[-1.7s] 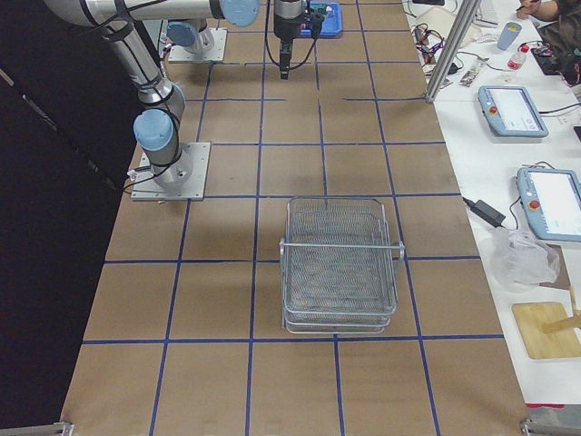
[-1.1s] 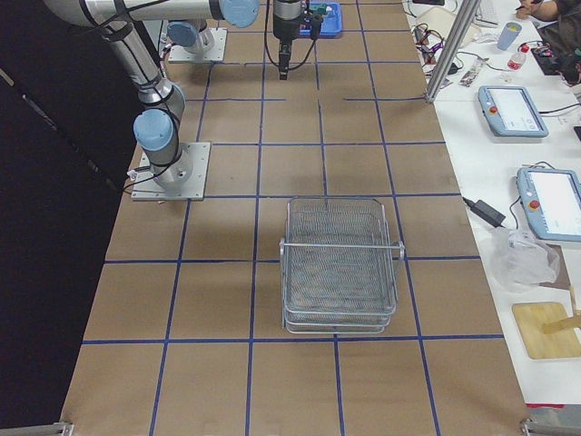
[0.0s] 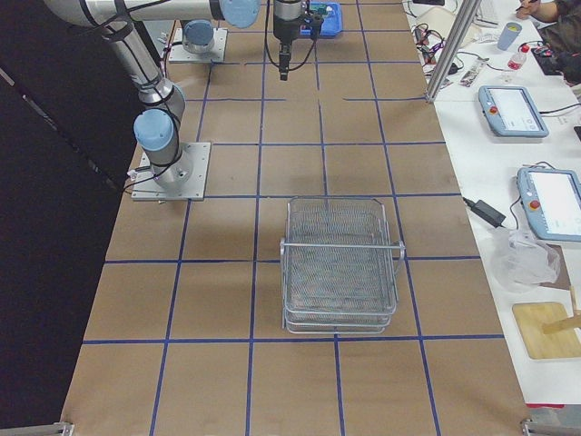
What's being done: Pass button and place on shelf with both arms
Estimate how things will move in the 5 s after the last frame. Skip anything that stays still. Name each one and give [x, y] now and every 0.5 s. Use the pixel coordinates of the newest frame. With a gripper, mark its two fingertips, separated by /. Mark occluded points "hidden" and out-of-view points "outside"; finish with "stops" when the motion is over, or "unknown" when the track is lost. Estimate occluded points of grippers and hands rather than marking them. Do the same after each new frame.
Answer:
robot's left gripper: outside [308, 6]/[307, 16] [305, 15]/[304, 25] [304, 18]/[303, 27] [303, 22]/[302, 28] [304, 21]/[303, 25] [309, 13]/[304, 16] [316, 22]/[309, 24] [326, 40]/[317, 41] [334, 47]/[324, 48] [329, 56]/[319, 58]
robot's right gripper: [286, 62]/[284, 80] [287, 61]/[284, 80] [290, 63]/[286, 81] [296, 71]/[288, 90] [306, 60]/[290, 80] [316, 50]/[295, 66] [320, 50]/[297, 64] [327, 50]/[302, 61] [341, 49]/[314, 59] [348, 50]/[321, 58] [354, 57]/[326, 62]

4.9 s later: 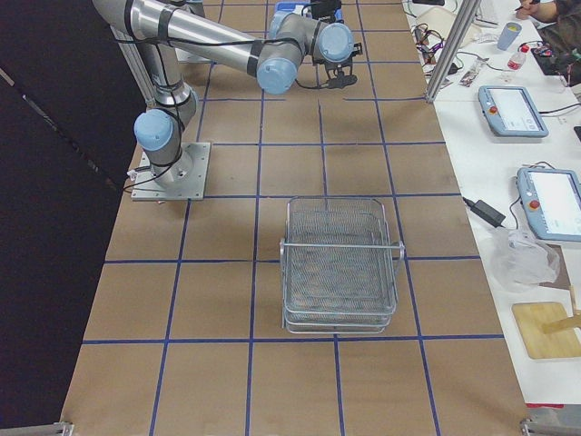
robot's right gripper: [351, 55]/[324, 60] [358, 59]/[331, 64] [358, 61]/[331, 65] [355, 60]/[328, 63] [355, 61]/[328, 65] [348, 61]/[321, 64] [343, 57]/[316, 61] [342, 54]/[316, 59] [341, 55]/[316, 60] [339, 54]/[318, 58] [334, 55]/[322, 57]

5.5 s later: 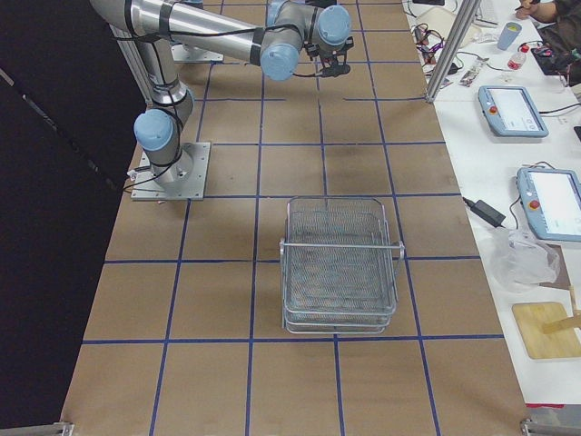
red and blue push button: hidden hidden [328, 88] [324, 131] [321, 175] [324, 194] [327, 206] [330, 215] [329, 217] stops
robot's left gripper: [337, 56]/[313, 61] [333, 52]/[309, 56] [325, 35]/[304, 37] [323, 13]/[306, 17] outside/[308, 7] outside/[311, 2] outside stops
robot's right gripper: [335, 52]/[323, 54] [336, 53]/[325, 56] [340, 77]/[329, 83] [328, 130]/[320, 139] [323, 165]/[318, 176] [327, 183]/[323, 194] [330, 192]/[326, 203] [333, 206]/[328, 217] [330, 205]/[323, 223] [330, 202]/[321, 223] [329, 164]/[321, 188]

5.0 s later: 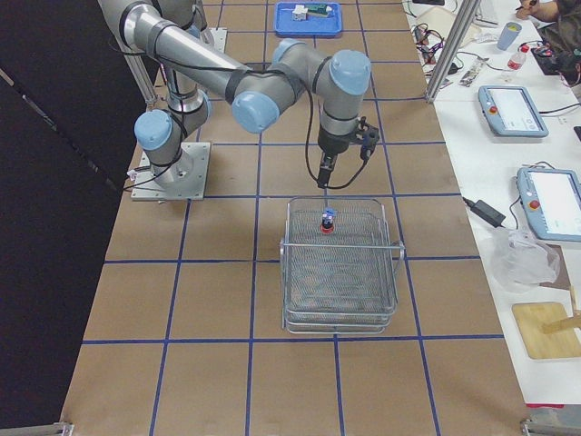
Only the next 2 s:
robot's right gripper: [329, 164]/[321, 189] [315, 111]/[311, 132] [298, 74]/[297, 92] [288, 65]/[287, 84] [287, 60]/[285, 80]

